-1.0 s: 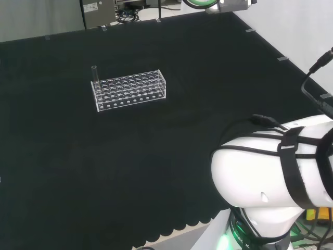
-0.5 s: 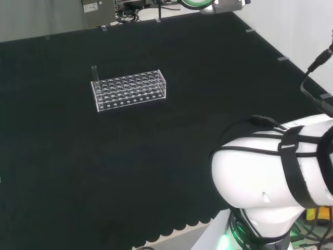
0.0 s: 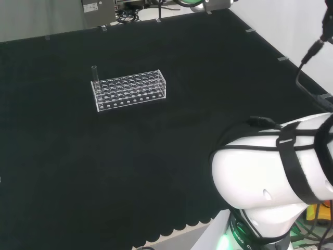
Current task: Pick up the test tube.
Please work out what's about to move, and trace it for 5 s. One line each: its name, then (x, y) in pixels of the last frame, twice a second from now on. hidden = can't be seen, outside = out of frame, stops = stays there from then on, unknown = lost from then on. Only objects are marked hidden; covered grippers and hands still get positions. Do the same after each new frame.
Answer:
robot's hand: outside outside (123, 2) (107, 15) (97, 32) (92, 46) (92, 59) (94, 69) (97, 73) (97, 71) (87, 73)

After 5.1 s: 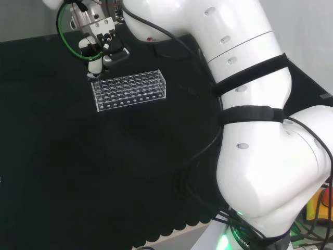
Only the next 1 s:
robot's hand: (87, 74) (91, 76) (96, 71)

